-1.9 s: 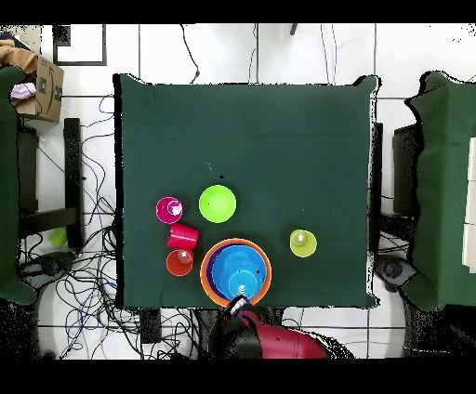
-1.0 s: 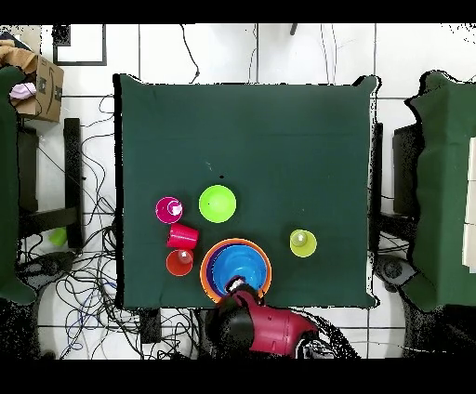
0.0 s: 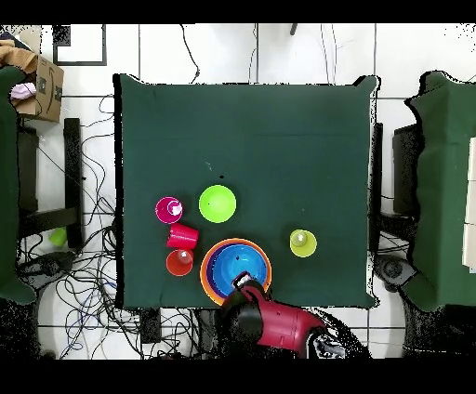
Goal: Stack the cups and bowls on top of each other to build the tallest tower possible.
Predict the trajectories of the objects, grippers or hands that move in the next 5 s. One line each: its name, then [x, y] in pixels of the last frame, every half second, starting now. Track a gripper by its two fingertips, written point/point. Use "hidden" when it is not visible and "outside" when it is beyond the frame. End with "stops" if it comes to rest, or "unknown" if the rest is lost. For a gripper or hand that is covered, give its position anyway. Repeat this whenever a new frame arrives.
gripper: [256, 281]/[256, 281] [256, 280]/[256, 280] [256, 273]/[256, 273] [252, 265]/[261, 276] [252, 263]/[261, 274] [251, 235]/[260, 245] [253, 204]/[262, 216] [254, 200]/[263, 212] [244, 197]/[252, 209] [229, 193]/[237, 205] [228, 190]/[236, 202]

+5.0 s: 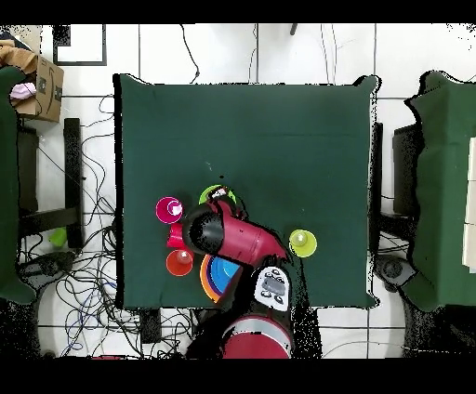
green bowl: [217, 204] [217, 204] [214, 206] [213, 209] hidden hidden [208, 213] [208, 213] hidden [208, 214] [209, 215]
gripper: [232, 190]/[239, 202] [239, 195]/[247, 206] [230, 193]/[238, 203] [224, 191]/[233, 202] [226, 188]/[235, 200] [230, 185]/[238, 198] [234, 187]/[243, 200] [225, 189]/[233, 201] [216, 193]/[225, 204] [215, 204]/[225, 214] [214, 212]/[224, 222]

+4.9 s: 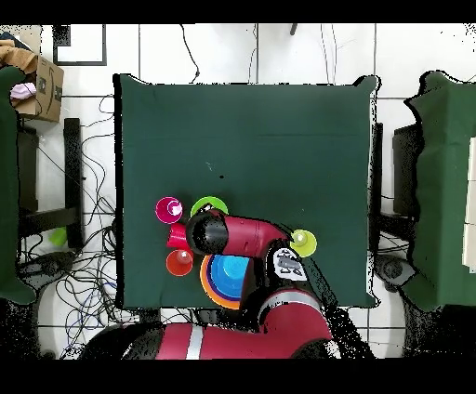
green bowl: [209, 215] [210, 214] [207, 213] [206, 211] [205, 211] [211, 210] [214, 210] [220, 211] [233, 212] [237, 219] [230, 235]
gripper: [214, 212]/[224, 222] [214, 212]/[224, 222] [216, 213]/[225, 222] [217, 213]/[227, 223] [218, 214]/[227, 223] [226, 220]/[226, 220] [229, 221]/[229, 221] [231, 224]/[231, 224] [246, 227]/[246, 227] [249, 236]/[249, 236] [241, 252]/[241, 252]

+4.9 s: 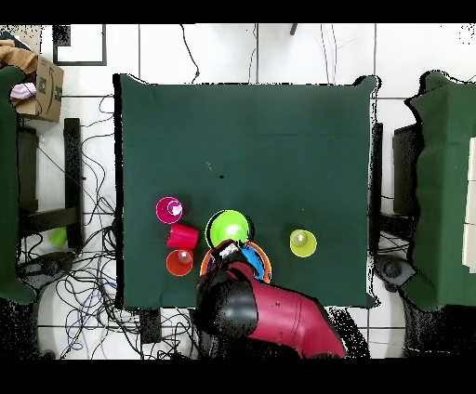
green bowl: [228, 231] [241, 252] [246, 266] [231, 274] [225, 281] [234, 282] [237, 270] stops
gripper: [240, 248]/[240, 248] [251, 270]/[251, 270] [256, 285]/[256, 285] [235, 295]/[235, 295] [237, 297]/[237, 297] [245, 302]/[245, 302] [241, 300]/[252, 311] [242, 300]/[253, 311] [244, 296]/[255, 307] [239, 291]/[251, 302] [241, 283]/[253, 293]

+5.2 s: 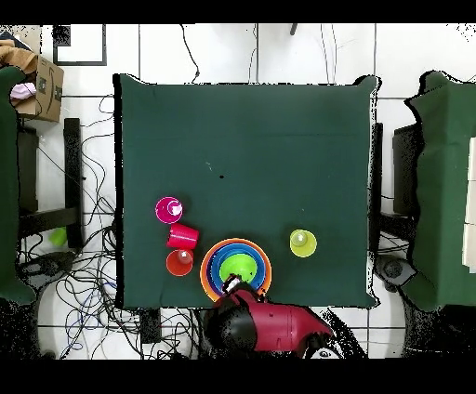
green bowl: [238, 270] [238, 270] [238, 270] [239, 271] [245, 278] [254, 287] [254, 286] [243, 282] [239, 282] hidden hidden
blue bowl: [238, 270] [238, 270] [238, 270] [238, 270] [241, 274] [252, 281] [252, 282] [242, 282] stops
purple bowl: [236, 273] [236, 273] [236, 273] [236, 273] [239, 275] [246, 280] [246, 280] [237, 281] stops
large orange bowl: [236, 274] [236, 274] [236, 274] [236, 274] [239, 276] [245, 281] [245, 281] [236, 282] stops
gripper: [242, 277]/[254, 286] [241, 273]/[252, 281] [242, 279]/[254, 287] [248, 283]/[260, 292] [253, 287]/[264, 295] [254, 291]/[265, 299] [254, 290]/[265, 298] [255, 278]/[266, 287] [250, 262]/[261, 271] [244, 253]/[255, 262] [247, 248]/[258, 258]

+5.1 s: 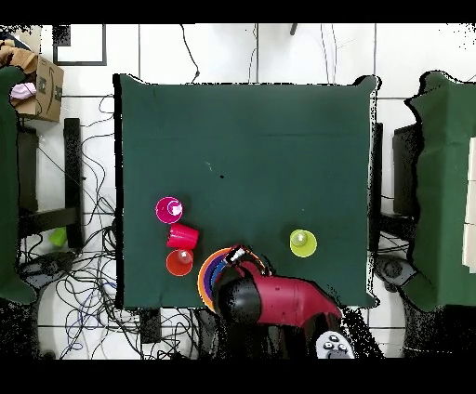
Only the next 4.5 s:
gripper: [253, 242]/[264, 252] [289, 217]/[298, 228] [309, 202]/[318, 214] [307, 201]/[316, 213] [302, 199]/[311, 211] [299, 199]/[308, 210] [294, 206]/[304, 217] [289, 215]/[298, 227] [285, 226]/[294, 237] [285, 239]/[291, 246]

